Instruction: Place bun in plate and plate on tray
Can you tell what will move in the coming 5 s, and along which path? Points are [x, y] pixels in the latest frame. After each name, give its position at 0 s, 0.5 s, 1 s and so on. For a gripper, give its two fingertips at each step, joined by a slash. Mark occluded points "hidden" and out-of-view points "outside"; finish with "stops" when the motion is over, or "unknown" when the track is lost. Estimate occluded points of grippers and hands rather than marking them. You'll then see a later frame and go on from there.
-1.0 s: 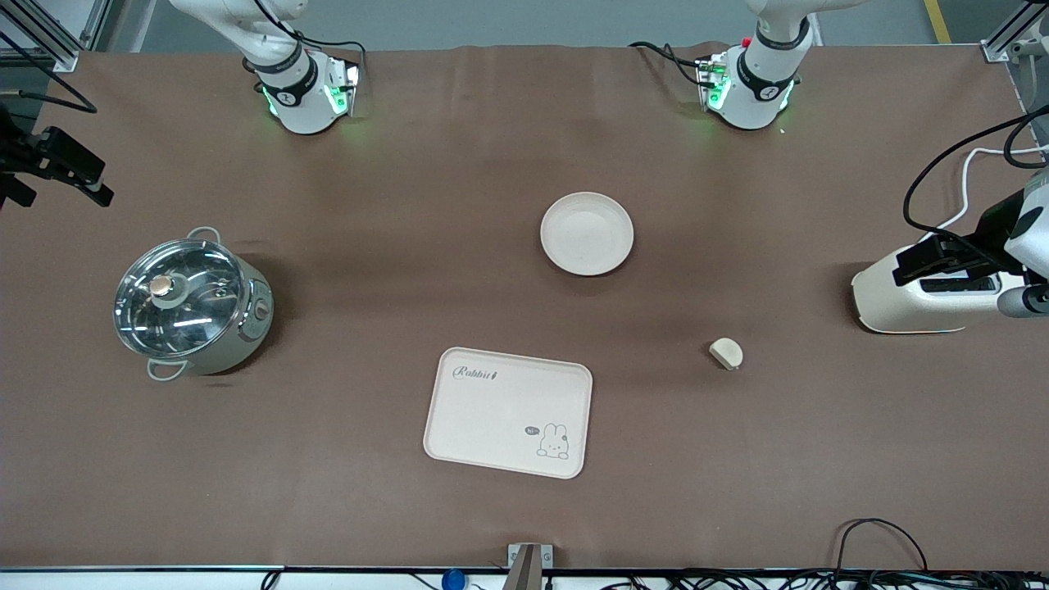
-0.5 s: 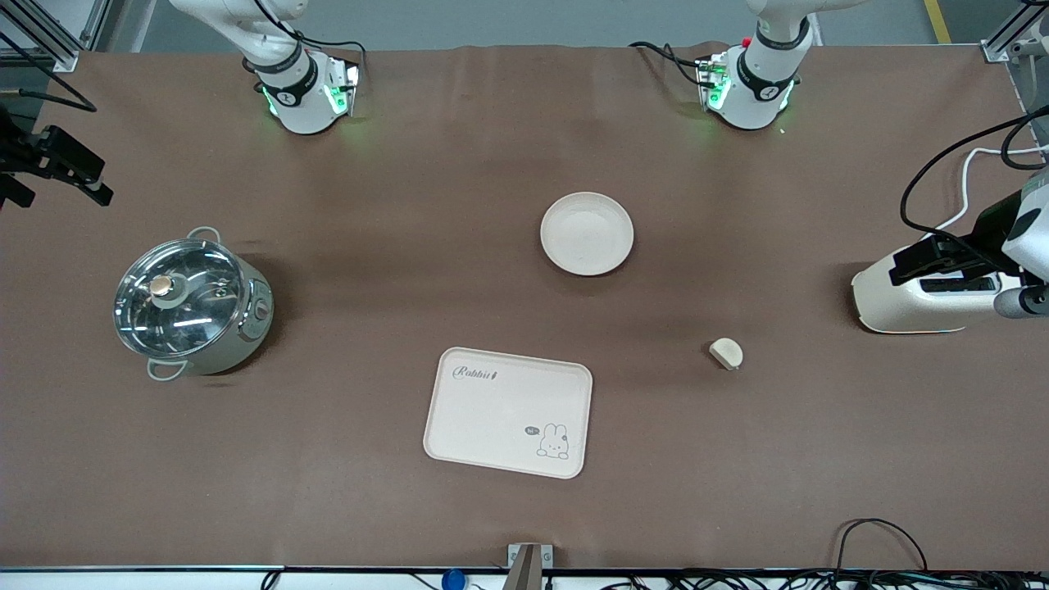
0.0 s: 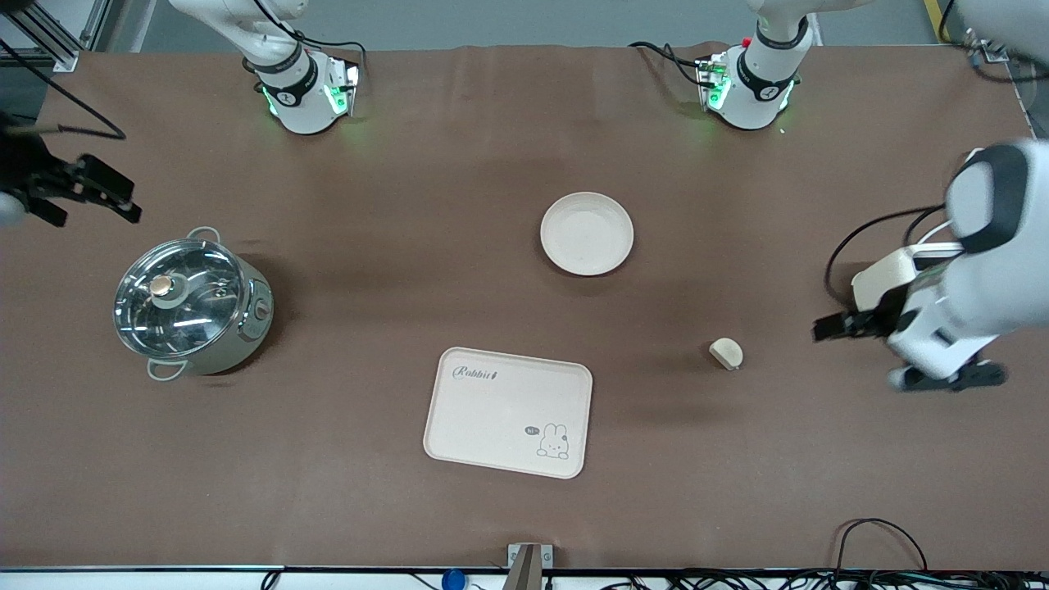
small white bun: [726, 352] [726, 352] [724, 354] [720, 356] [716, 358] [637, 311] hidden [572, 229] stops
robot's left gripper: [817, 336]/[872, 332] [723, 372]/[769, 364] [705, 360]/[746, 351] [701, 355]/[731, 349] [704, 358]/[720, 355] [622, 308]/[639, 303] [560, 242]/[576, 237] [558, 225]/[578, 221] [571, 250]/[610, 235] [671, 339]/[718, 325] [783, 340]/[846, 330]
robot's right gripper: [67, 221]/[135, 217] [76, 232]/[141, 229] [70, 230]/[135, 229] [71, 230]/[136, 228] [72, 228]/[136, 227] [72, 228]/[137, 227] [75, 227]/[139, 225] [165, 231]/[219, 223] [304, 258]/[349, 254] [448, 261]/[483, 259] [510, 248]/[537, 247]

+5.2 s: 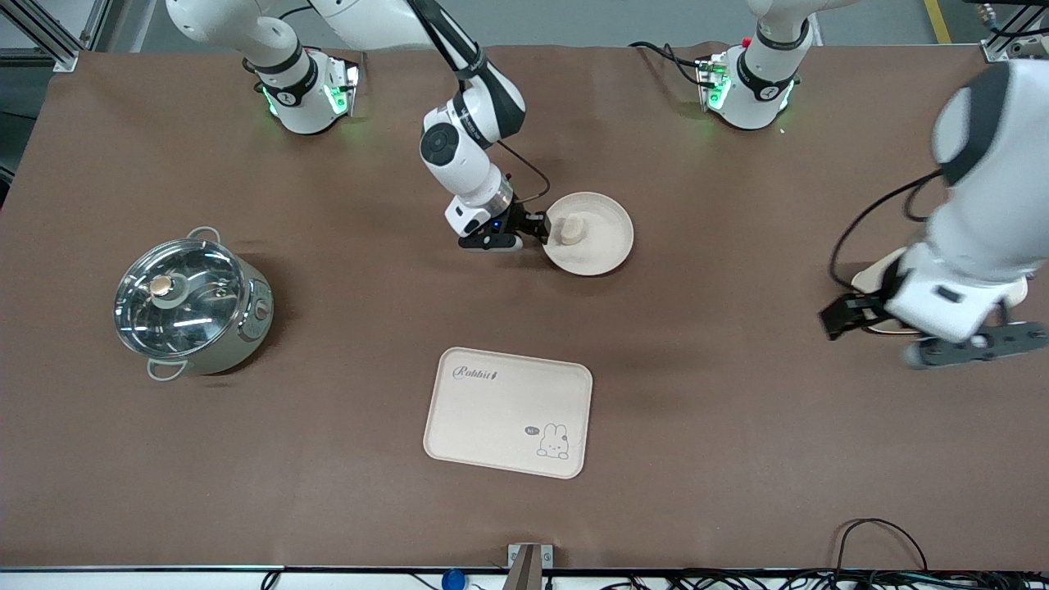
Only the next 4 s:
small white bun: [572, 229] [573, 232] [573, 252] [531, 333] [519, 363] [508, 394] stops
round cream plate: [587, 233] [588, 235] [588, 259] [549, 345] [536, 376] [524, 407] stops
robot's left gripper: [832, 334]/[897, 323] [922, 283]/[994, 275] [880, 225]/[950, 220] [878, 234]/[948, 227] [878, 237]/[948, 229] [877, 238]/[946, 230] [877, 239]/[947, 230] [858, 238]/[927, 228] [860, 239]/[928, 227]
robot's right gripper: [519, 241]/[544, 240] [535, 233]/[550, 232] [548, 250]/[550, 250] [488, 347]/[490, 347] [476, 392]/[478, 392] [440, 408]/[465, 415] [314, 412]/[358, 417] [176, 343]/[234, 343] [84, 248]/[147, 250]

